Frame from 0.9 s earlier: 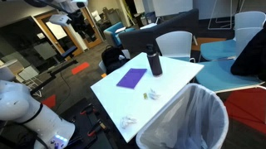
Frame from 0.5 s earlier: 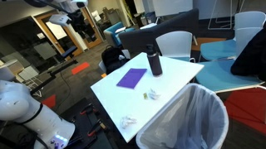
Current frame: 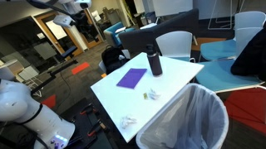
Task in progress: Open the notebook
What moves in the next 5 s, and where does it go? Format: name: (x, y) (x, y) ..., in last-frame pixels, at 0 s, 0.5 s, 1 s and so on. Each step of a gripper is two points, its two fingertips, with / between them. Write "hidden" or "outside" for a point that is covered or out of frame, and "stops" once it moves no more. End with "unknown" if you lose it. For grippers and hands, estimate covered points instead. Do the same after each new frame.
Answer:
gripper: (98, 41)/(89, 38) (113, 49)/(103, 45) (124, 63)/(115, 57) (125, 64)/(116, 58) (129, 73)/(120, 65) (133, 82)/(126, 75) (136, 85)/(128, 78) (137, 87)/(129, 80) (136, 86)/(131, 82) (134, 84)/(134, 84) (130, 78)/(129, 78)

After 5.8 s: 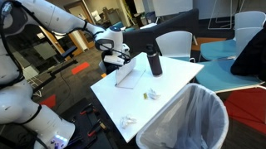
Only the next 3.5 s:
purple notebook: (129, 76) (127, 75) (126, 74) (125, 75) (124, 75) stops
gripper: (119, 69)/(118, 69) (114, 68)/(114, 68) (112, 68)/(112, 68) (110, 68)/(110, 68) (106, 67)/(105, 67) (108, 68)/(106, 69) (112, 63)/(105, 66) (110, 58)/(102, 60)

